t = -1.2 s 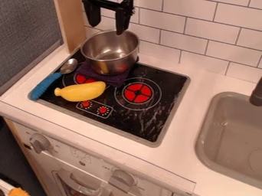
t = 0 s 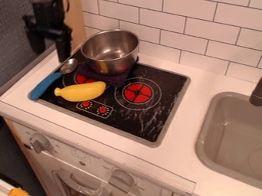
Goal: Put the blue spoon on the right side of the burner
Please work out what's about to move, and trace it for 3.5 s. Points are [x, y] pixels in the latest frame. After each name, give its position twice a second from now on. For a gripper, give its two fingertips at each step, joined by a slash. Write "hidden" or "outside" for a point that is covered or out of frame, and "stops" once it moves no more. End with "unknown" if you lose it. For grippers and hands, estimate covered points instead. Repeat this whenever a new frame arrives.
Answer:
blue-handled spoon: [52, 79] [52, 79] [52, 79] [48, 82] [79, 76] [121, 68] [149, 80] [147, 88]
black robot gripper: [39, 54]/[63, 62] [40, 74]/[64, 80] [43, 82]/[60, 85] [40, 85]/[53, 88] [73, 79]/[86, 82] [116, 71]/[130, 74] [142, 81]/[157, 85] [141, 88]/[154, 92]

